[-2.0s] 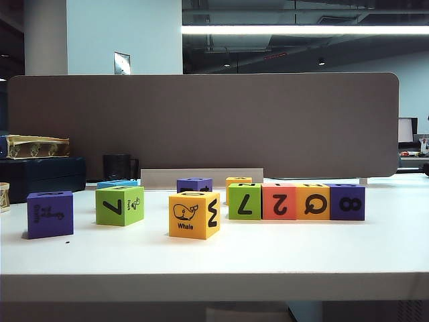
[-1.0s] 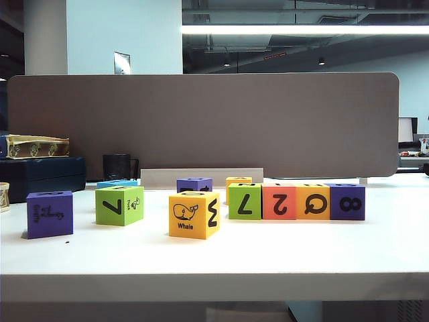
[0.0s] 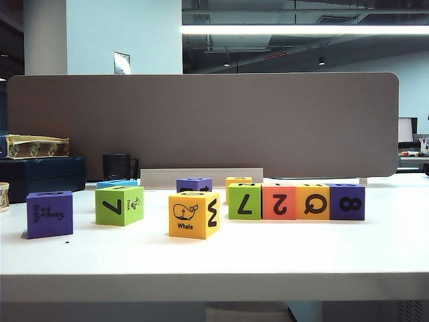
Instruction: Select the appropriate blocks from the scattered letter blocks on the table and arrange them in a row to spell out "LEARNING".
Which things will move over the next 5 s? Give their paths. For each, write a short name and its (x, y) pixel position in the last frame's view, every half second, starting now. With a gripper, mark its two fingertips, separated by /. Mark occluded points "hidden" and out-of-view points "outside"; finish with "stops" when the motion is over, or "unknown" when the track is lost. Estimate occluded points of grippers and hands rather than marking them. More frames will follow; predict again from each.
robot's left gripper: outside outside outside outside (6, 70)/(8, 69) (39, 84)/(41, 83) (51, 109)/(53, 108) (62, 129)/(67, 129) (36, 161)/(64, 161) (32, 175)/(50, 185) (36, 194)/(51, 206)
robot's right gripper: outside outside outside outside outside (355, 16)/(355, 16) (314, 24)/(314, 24) outside (249, 19)/(249, 19) stops

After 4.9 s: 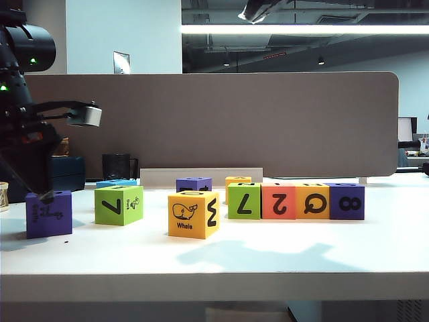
purple giraffe block: (50, 215) (59, 212) (123, 156) (160, 163) (186, 167) (200, 176) (188, 188) (194, 192) (201, 195) (203, 200) (202, 202)
green duck block: (119, 206) (119, 206) (140, 196) (135, 203) (132, 207) (132, 207) (132, 207) (132, 207) (132, 207) (131, 207) (123, 207)
robot's left gripper: (34, 191)/(49, 203) (49, 201)/(59, 206) (103, 154)/(122, 151) (149, 132)/(178, 126) (168, 165)/(197, 158) (181, 177)/(210, 169) (170, 188)/(200, 181) (176, 194)/(208, 186) (173, 195)/(211, 185) (172, 199)/(210, 195) (167, 192)/(212, 191)

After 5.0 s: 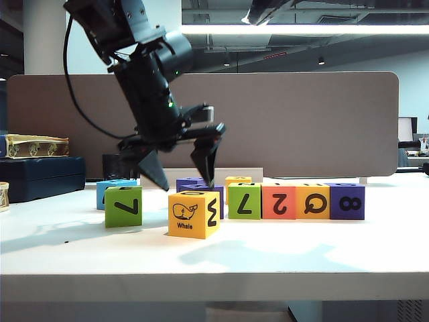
purple giraffe block: (202, 202) (202, 202) (202, 202) (202, 202) (202, 202) (202, 202) (202, 202) (194, 202) stops
robot's left gripper: (168, 192)/(212, 191) (172, 176)/(216, 175) (156, 166)/(189, 173) (186, 175)/(217, 173) (191, 172)/(219, 179) (225, 175)/(226, 176) (220, 198)/(222, 199) (216, 192)/(218, 193) (221, 187)/(222, 188) (215, 134)/(216, 134) (169, 163)/(170, 163)
robot's right gripper: (249, 21)/(249, 21) (249, 21)/(249, 21) (257, 28)/(257, 28) (257, 28)/(257, 28) (257, 28)/(257, 28) (258, 29)/(258, 29) (262, 32)/(262, 32) (263, 33)/(263, 33) stops

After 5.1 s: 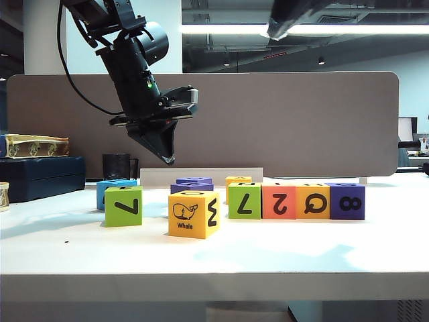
purple giraffe block: (192, 202) (192, 202) (194, 202) (208, 202) (215, 202) stops
robot's left gripper: (170, 163)/(172, 163) (170, 183)/(172, 183) (175, 190)/(176, 189) (190, 190)/(192, 190) (198, 187)/(199, 187) (177, 170)/(179, 170) (208, 146)/(234, 142) (215, 156)/(253, 149) (220, 178)/(258, 173) (231, 182)/(260, 178) (230, 181)/(254, 179)
robot's right gripper: (269, 36)/(269, 36) (277, 42)/(277, 42) (277, 42)/(277, 42) (277, 42)/(277, 42) (277, 41)/(277, 41) (278, 42)/(278, 42) (300, 12)/(300, 12) outside (324, 5)/(324, 5) stops

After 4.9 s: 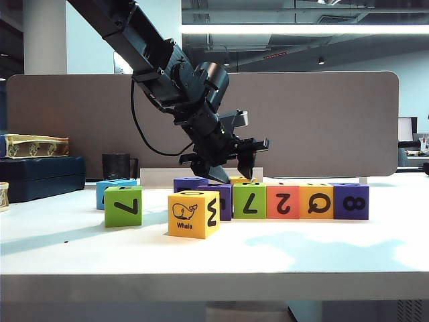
yellow 7 block: (243, 191) (243, 191) (243, 191) (243, 191) (244, 190) (246, 175) (225, 152) (189, 155) (175, 176) (177, 190) (170, 197)
robot's left gripper: (231, 181)/(254, 179) (229, 137)/(252, 133) (222, 172)/(262, 163) (224, 184)/(263, 176) (227, 189)/(264, 182) (236, 184)/(255, 182) (216, 137)/(235, 134) (176, 147)/(196, 146) (164, 164)/(184, 162) (169, 186)/(190, 183) (162, 190)/(186, 187)

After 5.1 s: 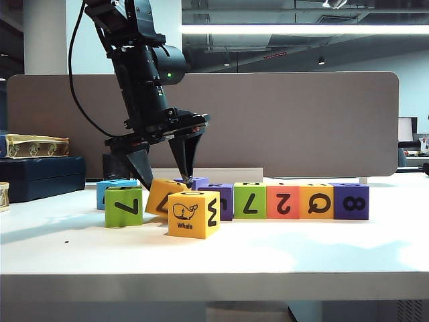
green duck block: (123, 207) (123, 207) (113, 207) (106, 207) (104, 207) (104, 207) (104, 207) (110, 205) (121, 203) (131, 203) (154, 202)
yellow 7 block: (166, 199) (163, 199) (151, 201) (149, 203) (149, 203) (149, 203) (149, 203) (152, 202) (157, 202) (164, 202) (187, 202)
robot's left gripper: (156, 192)/(189, 188) (150, 193)/(185, 188) (133, 189)/(167, 192) (123, 188)/(157, 194) (120, 151)/(153, 156) (85, 158)/(88, 158) (61, 165)/(63, 165) (65, 214)/(67, 214) (90, 208)/(92, 208) (108, 215)/(110, 215) (133, 213)/(135, 213)
robot's right gripper: (330, 9)/(330, 9) (330, 9)/(330, 9) (330, 9)/(330, 9) (330, 9)/(330, 9) (329, 8)/(329, 8) (300, 17)/(300, 17) (252, 65)/(252, 65) (239, 58)/(239, 58) (239, 58)/(239, 58) (242, 61)/(242, 61) (243, 62)/(243, 62)

